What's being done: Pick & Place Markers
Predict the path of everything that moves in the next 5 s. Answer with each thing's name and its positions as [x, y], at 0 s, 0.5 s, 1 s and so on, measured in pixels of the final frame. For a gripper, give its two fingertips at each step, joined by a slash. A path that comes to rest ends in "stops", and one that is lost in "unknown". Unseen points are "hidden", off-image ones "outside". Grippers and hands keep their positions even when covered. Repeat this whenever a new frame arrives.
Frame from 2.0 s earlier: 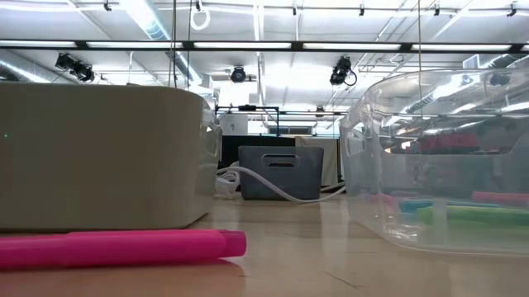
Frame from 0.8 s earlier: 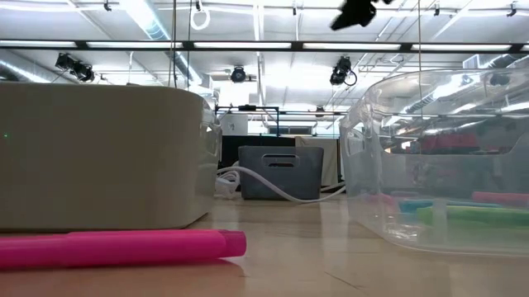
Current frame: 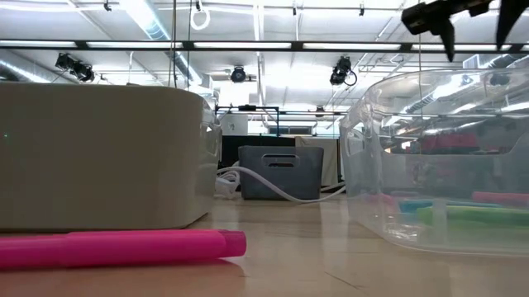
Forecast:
clear plastic bin: [446, 160] [446, 160] [446, 160] [446, 160] [446, 160] [444, 160] [428, 160] [419, 160] stops
green marker: [479, 217] [479, 217] [479, 217] [479, 217] [479, 217] [478, 217] [462, 216] [453, 216] stops
thin blue marker: [449, 206] [449, 206] [449, 206] [449, 206] [449, 206] [447, 206] [424, 206] [410, 205] stops
robot's right gripper: [501, 48]/[454, 60] [505, 45]/[455, 55] [525, 105]/[471, 110] outside/[498, 147] outside outside outside outside outside outside outside

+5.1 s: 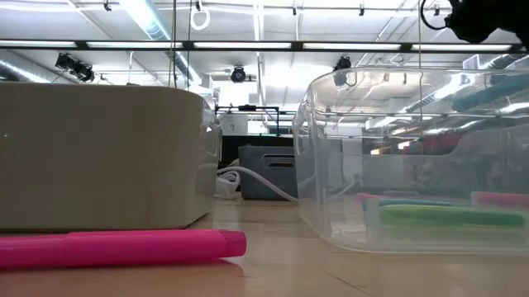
thick teal marker: [494, 94] [481, 93] [395, 122] [345, 122] [311, 121] [305, 124] [294, 148] hidden hidden hidden hidden
robot's right gripper: outside [505, 87]/[516, 87] [394, 121]/[401, 123] [332, 122]/[339, 124] [292, 121]/[297, 122] [298, 125]/[303, 126] [292, 151]/[298, 152] [284, 176]/[290, 177] [279, 176]/[295, 177] [276, 161]/[290, 163] [287, 130]/[298, 132]

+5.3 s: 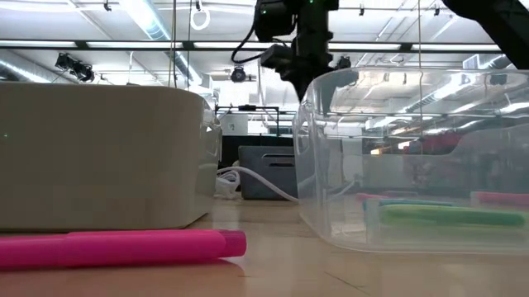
robot's right gripper: [308, 113]/[319, 115] [323, 92]/[337, 95] [324, 88]/[337, 92] [353, 93]/[370, 92] [427, 104]/[449, 100] [441, 130]/[463, 129] [404, 163]/[418, 168] [368, 153]/[376, 162] [381, 166]/[387, 173] [417, 179]/[425, 184] [486, 164]/[499, 166]

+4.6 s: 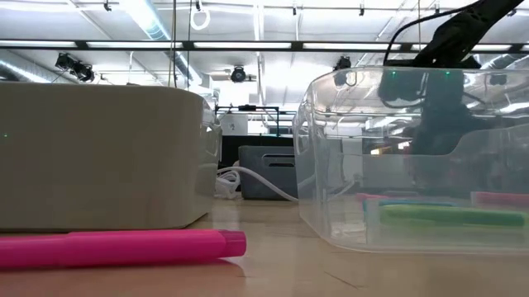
robot's right gripper: [425, 178]/[433, 182] [484, 163]/[497, 165] [489, 167]/[502, 168] [494, 175]/[508, 175] [498, 184]/[513, 184] [480, 198]/[493, 198] [480, 185]/[494, 186] [477, 173]/[497, 175] [438, 175]/[458, 178] [460, 181]/[483, 179] [478, 181]/[501, 177]

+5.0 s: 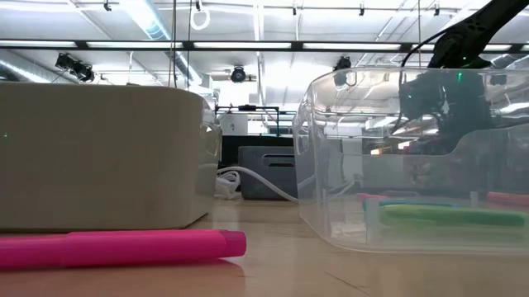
coral pink marker: [511, 199] [511, 199] [512, 199] [502, 200] [498, 200] [455, 164] hidden hidden hidden hidden hidden
robot's right gripper: [478, 181]/[501, 177] [494, 195]/[516, 188] [501, 205]/[522, 197] [479, 204]/[498, 200] [479, 202]/[486, 201] [433, 167]/[438, 166] [365, 94]/[369, 96] outside outside outside outside

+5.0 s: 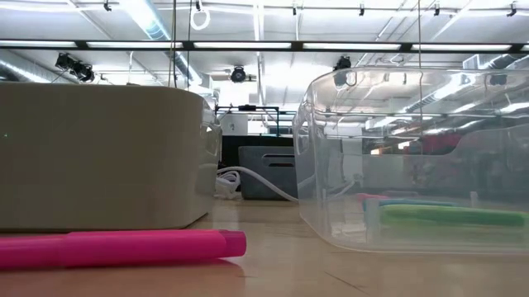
robot's right gripper: outside outside outside outside outside outside outside outside outside outside [283, 19]/[286, 24]

